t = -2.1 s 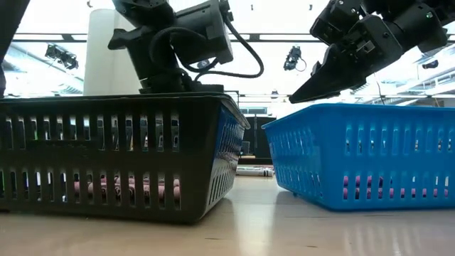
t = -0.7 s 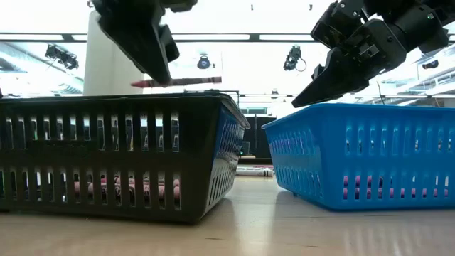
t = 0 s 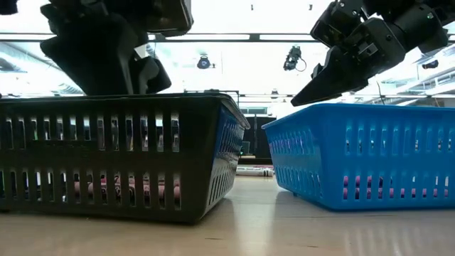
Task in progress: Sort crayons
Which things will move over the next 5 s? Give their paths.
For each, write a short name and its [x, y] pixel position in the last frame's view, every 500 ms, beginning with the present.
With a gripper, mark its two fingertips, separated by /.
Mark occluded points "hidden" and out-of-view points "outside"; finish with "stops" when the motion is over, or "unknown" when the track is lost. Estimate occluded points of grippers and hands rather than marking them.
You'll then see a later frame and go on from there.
gray crayon: [243, 171] [243, 171] [243, 171] [243, 171] [243, 171] [241, 172] [164, 138] [87, 104] [10, 70] hidden hidden
robot's left gripper: [138, 135]/[130, 131] [206, 115]/[202, 113] [237, 152]/[238, 156] [243, 162]/[242, 166] [237, 181]/[235, 184] [233, 177]/[233, 177] [213, 140]/[213, 140] [117, 73]/[117, 73] outside outside outside
robot's right gripper: [295, 101]/[292, 103] [295, 100]/[292, 103] [299, 106]/[296, 108] [301, 109]/[298, 111] [301, 108]/[297, 110] [301, 108]/[297, 110] [301, 109]/[298, 111] [302, 109]/[299, 113] [308, 89]/[305, 96] [311, 82]/[308, 89] [311, 81]/[308, 88]

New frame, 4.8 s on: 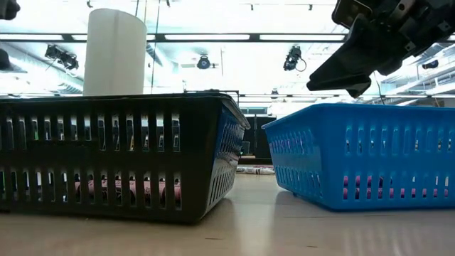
red crayon: hidden hidden hidden hidden hidden hidden hidden hidden [155, 79] [143, 126] [130, 173]
robot's left gripper: outside outside [64, 102]/[53, 99] [114, 111]/[115, 108] [124, 150]/[126, 152] [129, 159]/[132, 161] [118, 180]/[120, 182] [126, 164]/[126, 164] [175, 44]/[174, 42] [153, 111]/[149, 107] [205, 85]/[197, 69]
robot's right gripper: [311, 81]/[308, 88] [312, 80]/[309, 87] [311, 81]/[308, 88] [302, 85]/[300, 90] [303, 84]/[301, 89] [306, 83]/[303, 89] [306, 83]/[303, 89] [306, 83]/[303, 89] [305, 81]/[302, 86] stops

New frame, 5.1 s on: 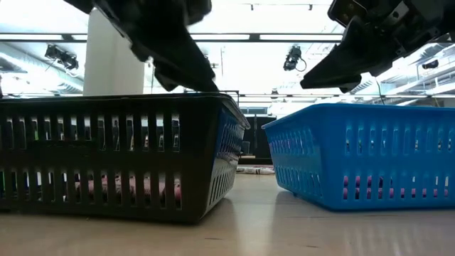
pink crayon: hidden hidden hidden hidden hidden hidden [126, 83] [131, 70] [126, 84] [99, 174] [95, 189]
robot's left gripper: [216, 92]/[213, 80] [167, 148]/[170, 148] [126, 153]/[129, 156] [120, 172]/[124, 175] [110, 173]/[113, 176] [106, 173]/[106, 173] [128, 104]/[127, 103] [141, 57]/[140, 56] [138, 75]/[138, 73] [151, 92]/[138, 69] [178, 133]/[185, 130]
robot's right gripper: [305, 80]/[302, 86] [309, 96]/[307, 100] [309, 95]/[306, 99] [312, 90]/[309, 95] [311, 89]/[308, 93] [313, 88]/[309, 93] [312, 85]/[308, 90] [309, 80]/[306, 86] stops

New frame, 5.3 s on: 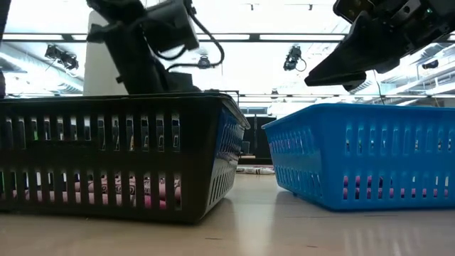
dark pink crayon: hidden hidden hidden hidden hidden hidden [121, 135] [109, 160] [100, 179] stops
robot's left gripper: [170, 153]/[180, 153] [162, 170]/[171, 173] [163, 178]/[166, 179] [170, 156]/[170, 156] [168, 78]/[166, 76] [128, 105]/[127, 103] [112, 126]/[110, 123] [125, 121]/[110, 103] [188, 111]/[182, 103] [208, 114]/[207, 114] [210, 111]/[208, 114]
robot's right gripper: [310, 77]/[306, 83] [310, 76]/[306, 82] [311, 72]/[307, 79] [311, 72]/[307, 79] [311, 72]/[306, 79] [311, 72]/[306, 78] [311, 71]/[306, 78] [311, 72]/[306, 78] [313, 78]/[308, 84] [316, 111]/[314, 114] [316, 112]/[314, 114]

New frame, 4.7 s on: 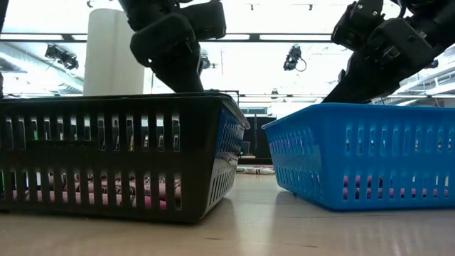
robot's left gripper: [209, 114]/[208, 114] [212, 112]/[209, 115] [213, 111]/[212, 114] [226, 102]/[229, 104] [225, 103]/[227, 105] [222, 106]/[223, 108] [222, 105]/[224, 107] [241, 89]/[241, 90] outside outside outside
robot's right gripper: [316, 112]/[315, 114] [314, 109]/[312, 111] [311, 129]/[312, 129] [315, 143]/[317, 142] [351, 154]/[355, 154] [385, 156]/[380, 155] [403, 170]/[391, 167] [394, 167]/[380, 163] [395, 170]/[381, 167] [402, 177]/[389, 175] [402, 171]/[397, 171]

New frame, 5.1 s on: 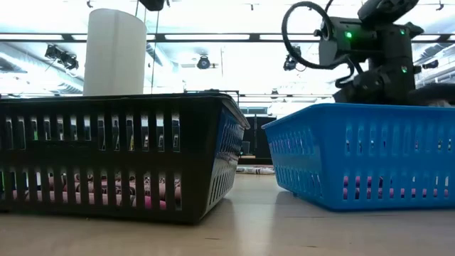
robot's right gripper: [401, 166]/[397, 165] [438, 102]/[433, 105] outside outside outside [397, 118]/[396, 120] [361, 152]/[367, 150] [365, 164]/[371, 161] [369, 166]/[373, 163] [376, 167]/[379, 165] [380, 165]/[382, 165]

